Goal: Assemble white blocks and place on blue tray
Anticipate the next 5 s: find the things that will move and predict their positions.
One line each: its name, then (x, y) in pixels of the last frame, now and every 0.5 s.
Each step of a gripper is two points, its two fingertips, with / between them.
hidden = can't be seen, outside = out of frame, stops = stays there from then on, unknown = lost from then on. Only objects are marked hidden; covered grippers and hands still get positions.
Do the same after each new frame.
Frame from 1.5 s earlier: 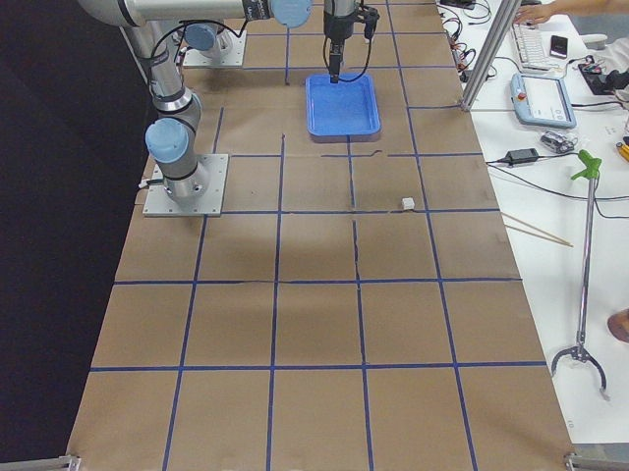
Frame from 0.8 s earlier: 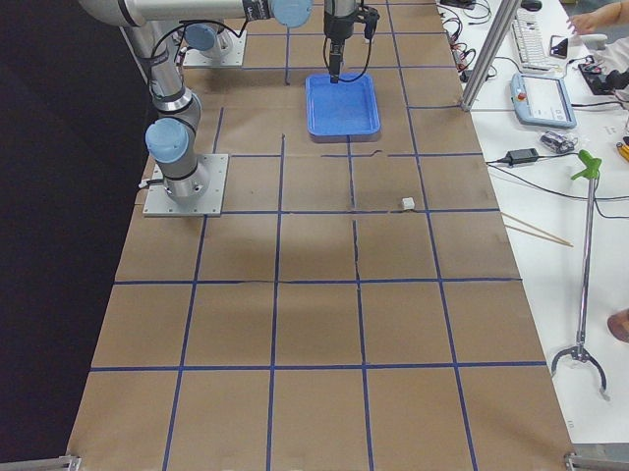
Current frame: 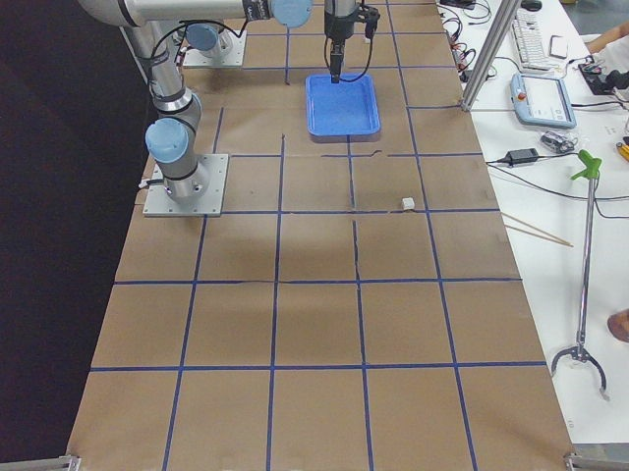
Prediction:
white block: hidden hidden hidden hidden hidden hidden hidden hidden (364, 65) (348, 86) (339, 96)
robot's left gripper: outside outside (371, 15)/(373, 26) (374, 32)/(376, 44) (371, 38)/(372, 48) (371, 39)/(371, 45) (370, 37)/(369, 41) (374, 46)/(370, 51) (367, 68)/(360, 71) (352, 89)/(343, 90) (340, 102)/(332, 102)
robot's right gripper: (338, 64)/(335, 83) (335, 63)/(340, 82) (334, 70)/(349, 88) (342, 97)/(368, 110) (368, 124)/(400, 128) (409, 150)/(439, 144) (420, 174)/(449, 168) (416, 192)/(444, 187) (406, 201)/(433, 199) (398, 203)/(424, 202) (397, 203)/(422, 202)

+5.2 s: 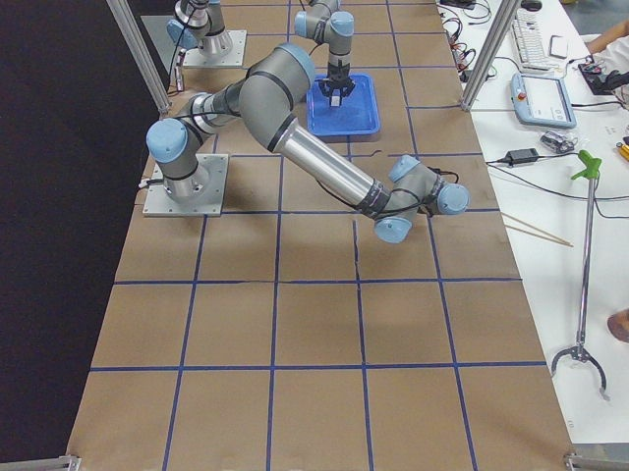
robot's left gripper: (339, 104)/(330, 104) (344, 100)/(322, 100) (341, 58)/(317, 59) (333, 4)/(310, 11) outside outside stops
robot's right gripper: (397, 203)/(421, 202) (403, 203)/(416, 202) (406, 203)/(415, 202) (409, 194)/(419, 193) (398, 166)/(408, 165) (371, 136)/(381, 136) (356, 119)/(365, 120) (348, 107)/(357, 108) (339, 103)/(348, 103) (336, 103)/(345, 104) (336, 106)/(344, 107)

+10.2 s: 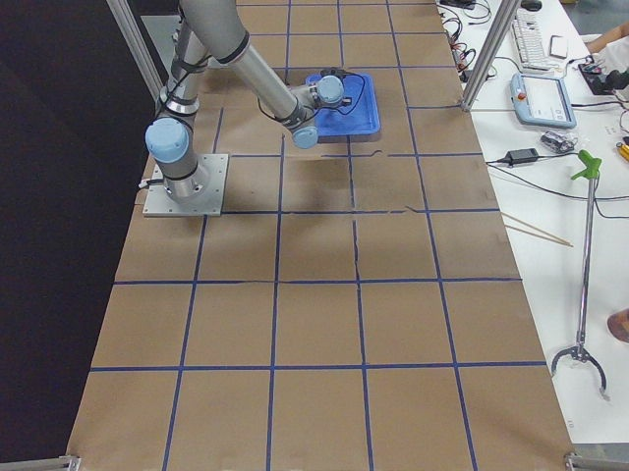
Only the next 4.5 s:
robot's right gripper: (328, 105)/(338, 105) (328, 104)/(339, 105) (330, 99)/(351, 102) (337, 90)/(360, 97) (337, 90)/(359, 103) (342, 85)/(357, 104) (342, 74)/(349, 93) (336, 63)/(339, 83) (334, 59)/(333, 79) (334, 60)/(332, 79)

